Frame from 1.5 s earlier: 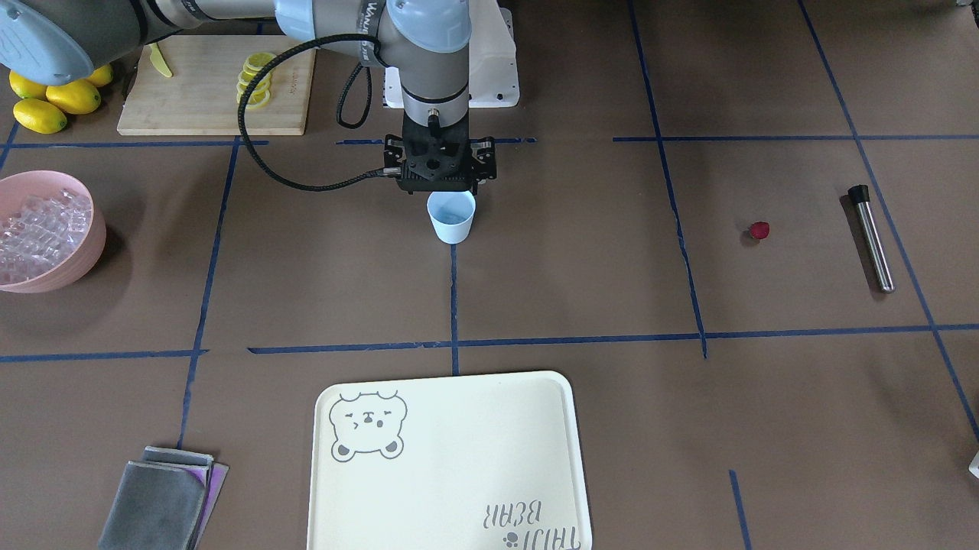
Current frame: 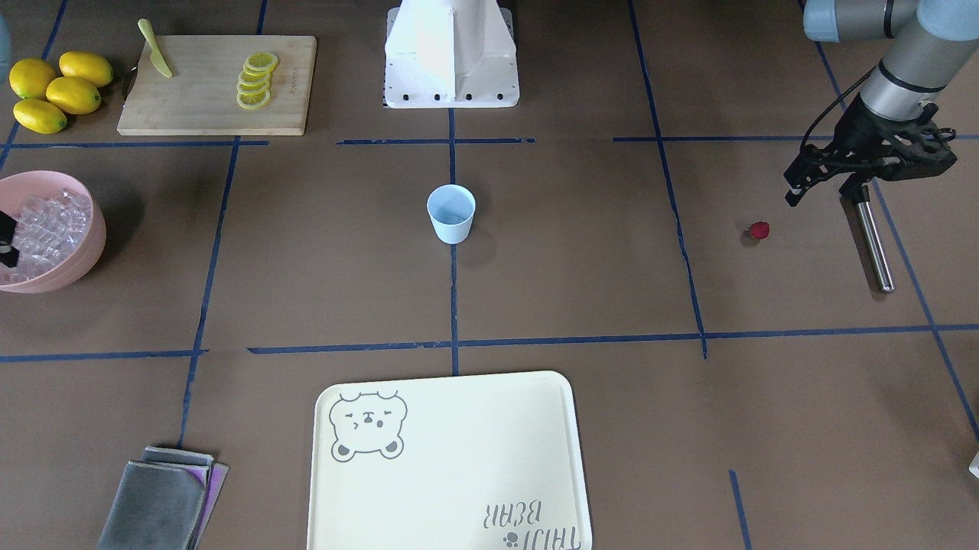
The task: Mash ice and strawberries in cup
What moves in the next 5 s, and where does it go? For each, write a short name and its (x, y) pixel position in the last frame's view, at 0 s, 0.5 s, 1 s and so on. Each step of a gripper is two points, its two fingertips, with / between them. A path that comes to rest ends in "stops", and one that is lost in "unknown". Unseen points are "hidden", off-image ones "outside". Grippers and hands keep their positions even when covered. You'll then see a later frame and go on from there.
red strawberry: (759, 231) (759, 231) (759, 231) (759, 231) (759, 231) (759, 231) (759, 231) (759, 231) (760, 231) (761, 232) (716, 221)
robot's left gripper: (841, 197)/(791, 203) (804, 222)/(757, 228) (777, 227)/(732, 232) (783, 223)/(738, 229) (779, 224)/(736, 230) (776, 226)/(738, 231) (771, 229)/(742, 232) (771, 230)/(744, 233) (773, 231)/(746, 235) (768, 234)/(749, 237) (781, 236)/(765, 239)
robot's right gripper: (22, 266)/outside outside outside outside outside outside outside outside outside stops

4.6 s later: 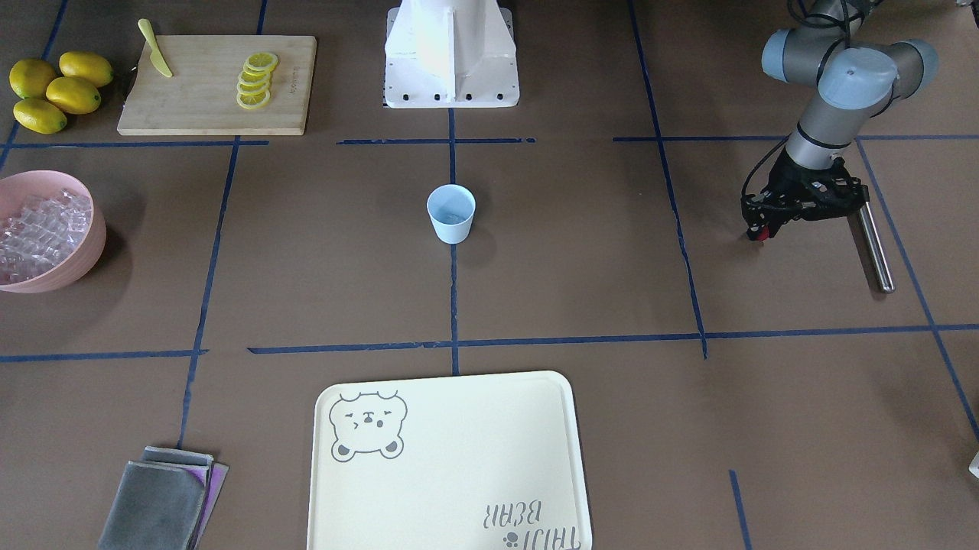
red strawberry: (762, 232) (701, 218) (641, 204) (583, 193) (537, 193) (490, 194) (449, 196) (444, 208) stops
robot's left gripper: (767, 235)/(751, 238) (780, 233)/(764, 236) (712, 215)/(694, 218) (574, 193)/(556, 197) (486, 199)/(467, 202) (469, 203)/(450, 205) (461, 194)/(443, 196) (461, 193)/(443, 195) (475, 190)/(434, 196) (482, 188)/(429, 196) (538, 213)/(483, 219)

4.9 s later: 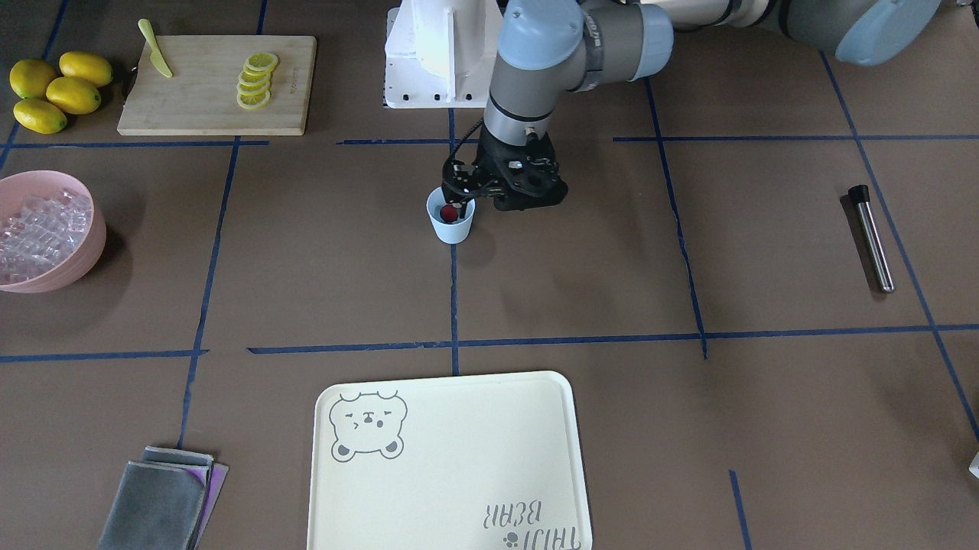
robot's left gripper: (516, 206)/(461, 213) (670, 247)/(612, 250) (849, 259)/(785, 255) (938, 239)/(876, 233) (945, 253)/(892, 252) (925, 267)/(876, 270) (915, 269)/(865, 272) (914, 267)/(865, 270) (912, 269)/(863, 271) (898, 269)/(850, 269) (896, 268)/(850, 268)

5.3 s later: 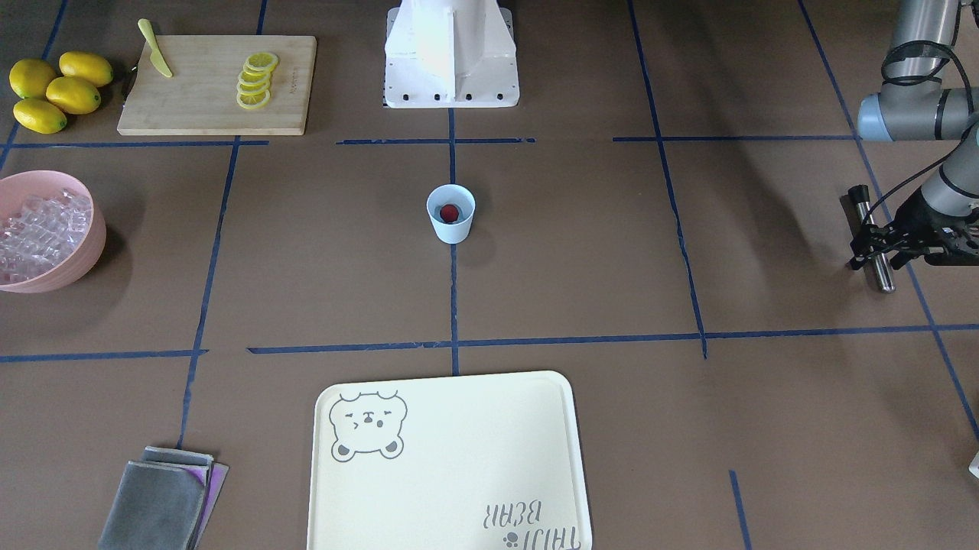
steel muddler with black tip: (872, 238) (868, 237) (865, 235) (866, 232) (874, 227) (886, 222) (839, 207) (730, 212) (622, 192) (557, 178) (520, 174)
robot's left gripper: (894, 266)/(853, 266) (887, 265)/(860, 264) (881, 265)/(866, 265) (874, 258)/(860, 257) (882, 256)/(864, 251) (906, 251)/(881, 245) (875, 228)/(847, 221) (760, 216)/(734, 210) (614, 209)/(595, 196) (555, 170)/(539, 152) (528, 182)/(513, 165)

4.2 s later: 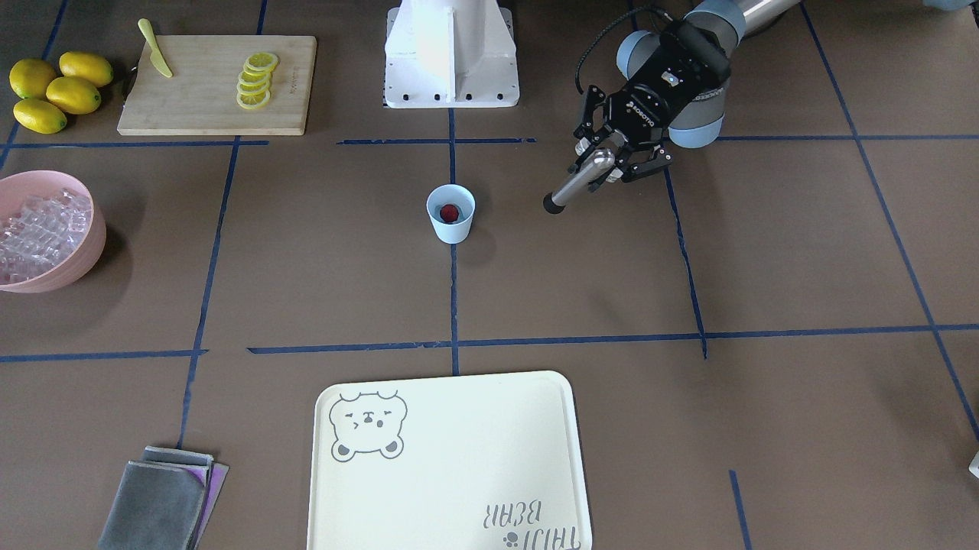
steel muddler with black tip: (580, 180) (542, 176) (506, 173) (489, 179) (473, 185) (460, 190) (459, 193) (458, 196) (458, 198) (459, 202) (457, 184)
robot's left gripper: (590, 189)/(573, 173) (540, 172)/(524, 154) (507, 178)/(492, 161) (478, 174)/(464, 158) (469, 189)/(454, 173) (463, 196)/(449, 182) stops

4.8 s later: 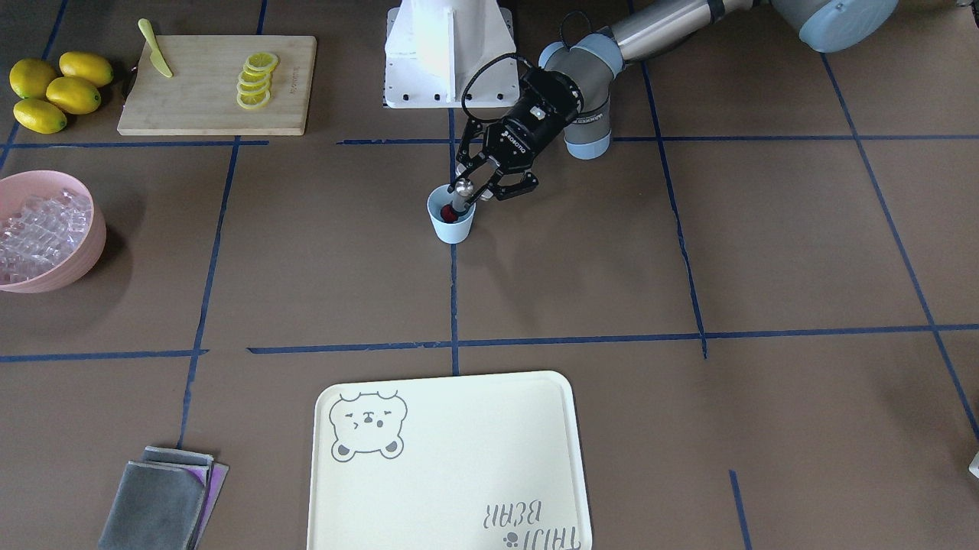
steel muddler with black tip: (459, 203) (455, 162) (452, 121) (505, 142) (585, 180) (680, 214) (746, 214) (811, 212) (876, 211) (884, 216) (883, 222)
robot's left gripper: (463, 205)/(449, 192) (457, 185)/(443, 170) (453, 136)/(436, 119) (498, 138)/(478, 120) (599, 205)/(581, 188) (697, 242)/(681, 230) (786, 245)/(772, 240) (852, 231)/(838, 230) (896, 238)/(879, 238) (903, 249)/(886, 249) (893, 254)/(876, 255)

